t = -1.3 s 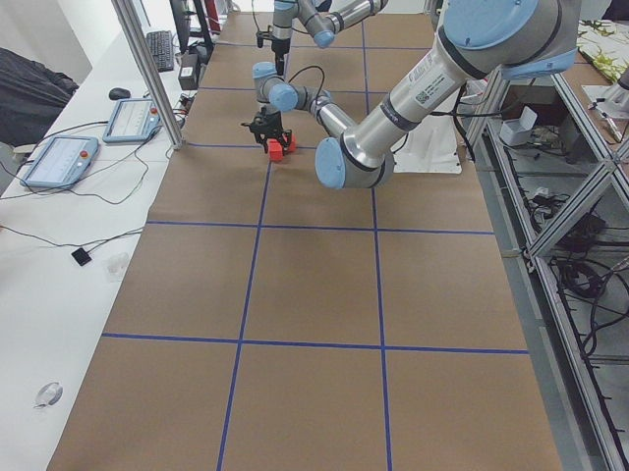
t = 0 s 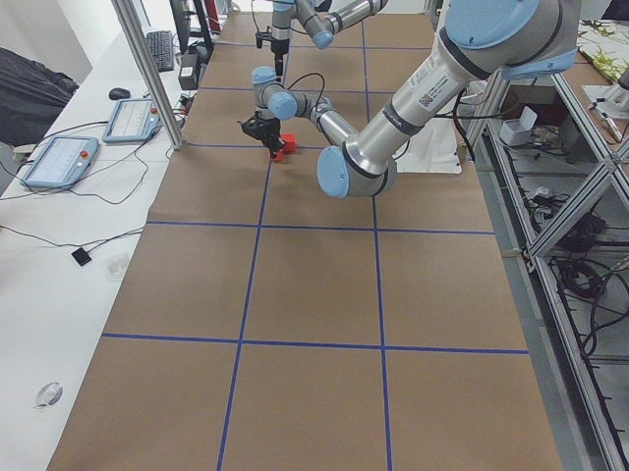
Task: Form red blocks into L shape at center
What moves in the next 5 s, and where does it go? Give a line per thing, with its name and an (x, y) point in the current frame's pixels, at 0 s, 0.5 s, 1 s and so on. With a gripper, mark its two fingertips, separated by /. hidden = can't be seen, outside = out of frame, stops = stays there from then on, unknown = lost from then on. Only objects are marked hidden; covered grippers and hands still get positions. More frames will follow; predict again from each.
robot's left gripper: (274, 159)/(274, 159) (279, 163)/(279, 163) (277, 158)/(277, 158) (278, 162)/(278, 162) (277, 163)/(277, 163) (278, 157)/(278, 157) (277, 156)/(277, 156) (272, 157)/(272, 157) (273, 161)/(273, 161) (261, 160)/(259, 157) (251, 195)/(247, 176)
robot's right gripper: (279, 83)/(278, 73) (277, 81)/(276, 71) (276, 80)/(276, 71) (276, 81)/(276, 71) (276, 80)/(275, 70) (276, 79)/(275, 69) (276, 79)/(275, 69) (275, 78)/(275, 69) (275, 77)/(275, 68) (272, 68)/(273, 59) (268, 53)/(269, 43)

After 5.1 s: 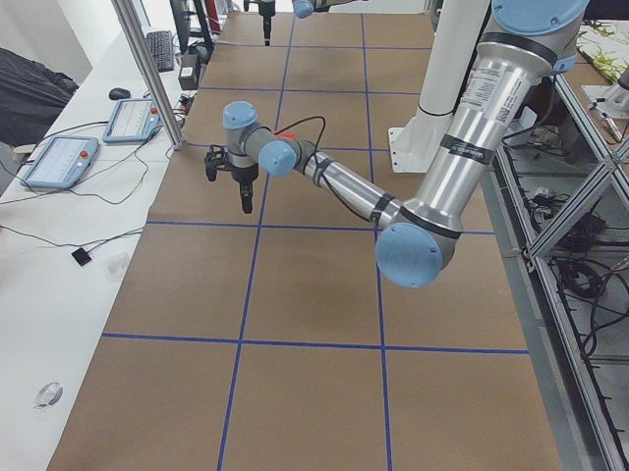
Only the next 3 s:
robot's left gripper: (250, 202)/(247, 181) (227, 274)/(239, 248) (232, 341)/(251, 308) (246, 362)/(260, 326) (250, 340)/(260, 307) (255, 335)/(264, 302) (262, 325)/(270, 291)
robot's right gripper: (268, 50)/(269, 41) (278, 23)/(277, 15) (296, 11)/(295, 3) (304, 10)/(303, 2) (309, 10)/(311, 4) stops

